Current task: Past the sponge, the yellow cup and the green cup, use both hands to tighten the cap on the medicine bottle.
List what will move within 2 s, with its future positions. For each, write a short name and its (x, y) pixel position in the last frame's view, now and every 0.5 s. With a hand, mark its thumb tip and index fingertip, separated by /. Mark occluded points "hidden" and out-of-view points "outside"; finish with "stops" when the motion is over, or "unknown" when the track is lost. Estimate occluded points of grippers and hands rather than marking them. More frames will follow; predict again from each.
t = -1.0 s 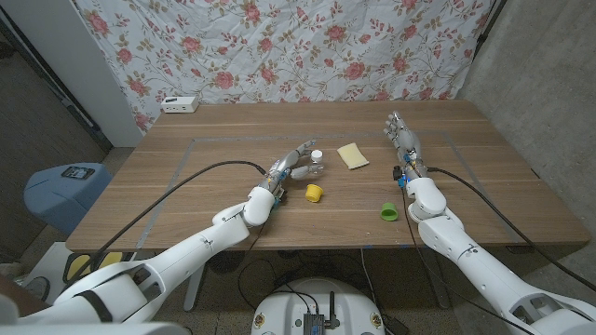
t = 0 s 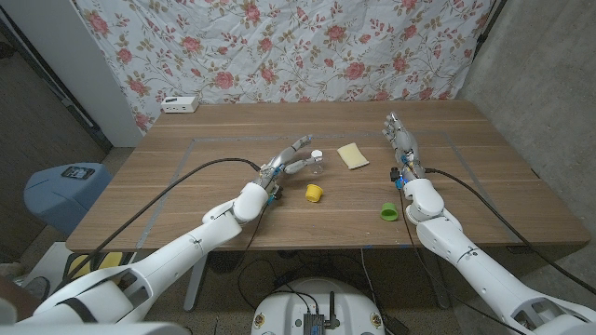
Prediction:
left robot hand: (317, 159)/(312, 136) (314, 148)/(307, 130) (310, 137)/(302, 124) (301, 128)/(297, 121) (296, 125)/(293, 118)

